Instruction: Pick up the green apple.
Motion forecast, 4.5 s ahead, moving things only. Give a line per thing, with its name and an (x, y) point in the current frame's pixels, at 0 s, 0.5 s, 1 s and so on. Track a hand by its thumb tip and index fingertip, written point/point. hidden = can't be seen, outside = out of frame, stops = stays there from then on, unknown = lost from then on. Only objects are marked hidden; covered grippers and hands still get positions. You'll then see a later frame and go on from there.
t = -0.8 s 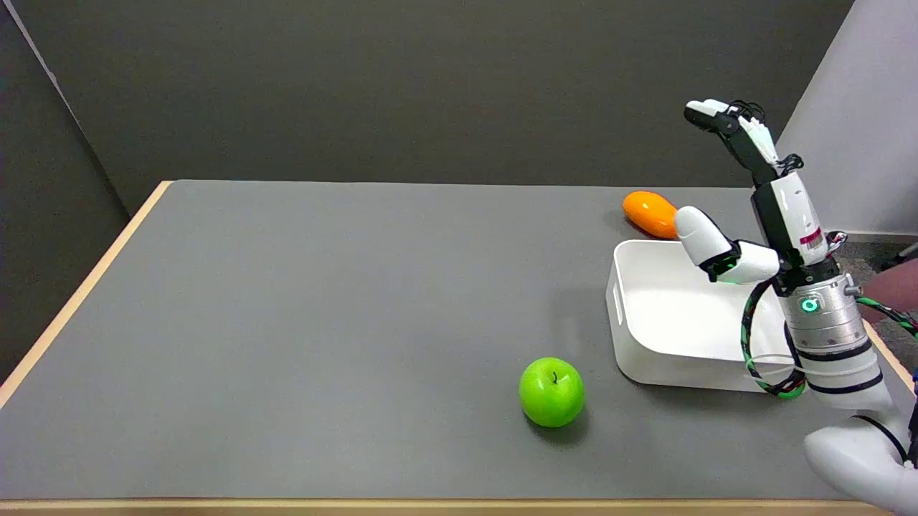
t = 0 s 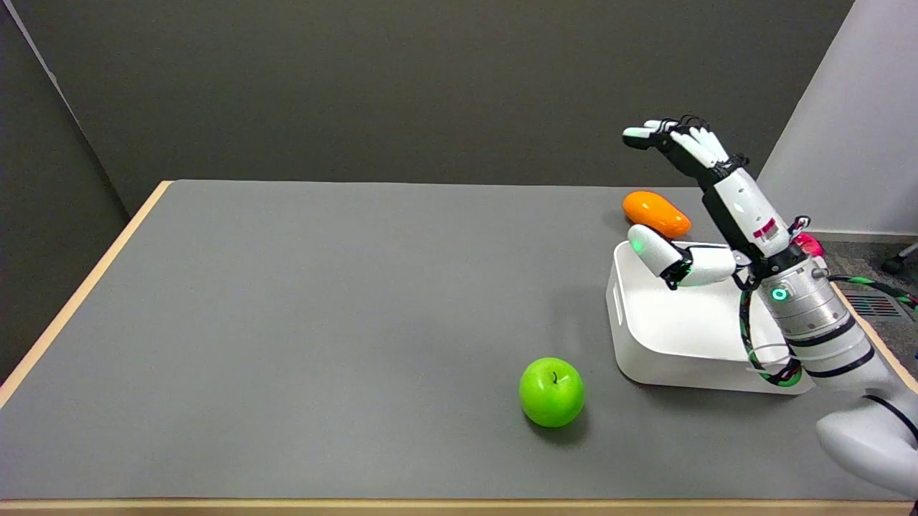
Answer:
white five-fingered robot hand: (633, 231)/(625, 138) (640, 257)/(614, 161) (617, 328)/(575, 228) (587, 371)/(542, 275) (556, 414)/(509, 322) (532, 450)/(482, 363) (533, 455)/(482, 373) (538, 450)/(488, 375) (548, 456)/(513, 385) (548, 450)/(524, 381)

